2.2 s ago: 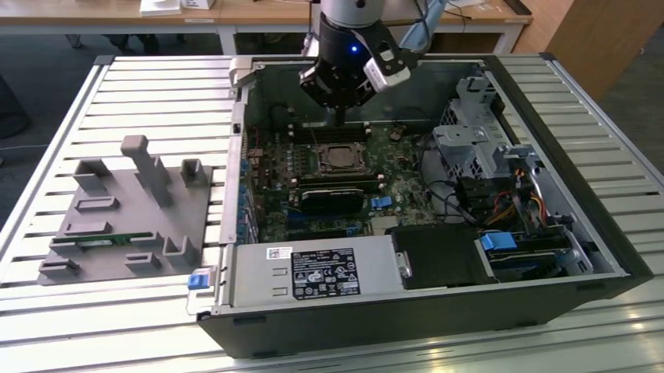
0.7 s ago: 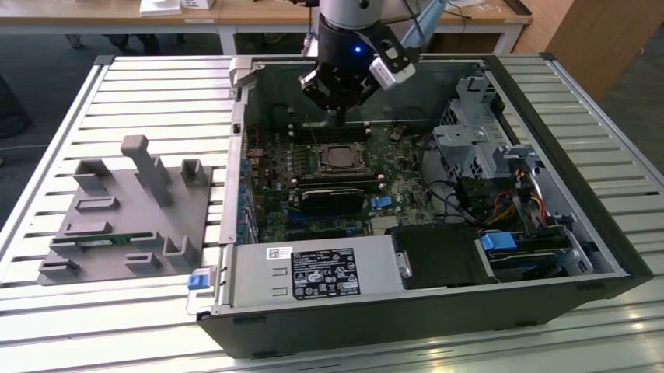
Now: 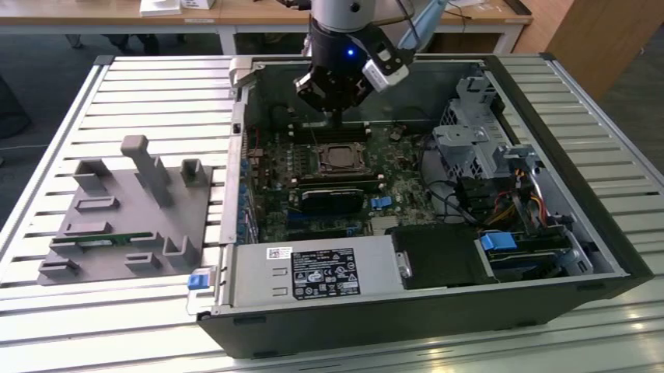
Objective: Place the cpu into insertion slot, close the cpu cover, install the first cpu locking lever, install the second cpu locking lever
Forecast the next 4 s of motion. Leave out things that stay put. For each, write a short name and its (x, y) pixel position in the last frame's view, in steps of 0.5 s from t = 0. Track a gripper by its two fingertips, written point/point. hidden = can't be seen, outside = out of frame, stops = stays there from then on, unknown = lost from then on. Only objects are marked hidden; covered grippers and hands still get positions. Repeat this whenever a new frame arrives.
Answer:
gripper: (335, 131)/(334, 131) (334, 132)/(333, 132) (332, 133)/(332, 133) (328, 134)/(327, 134) (323, 134)/(323, 134) (316, 134)/(316, 135) (310, 135)/(310, 135) (305, 135)/(305, 135) (304, 135)/(304, 135)

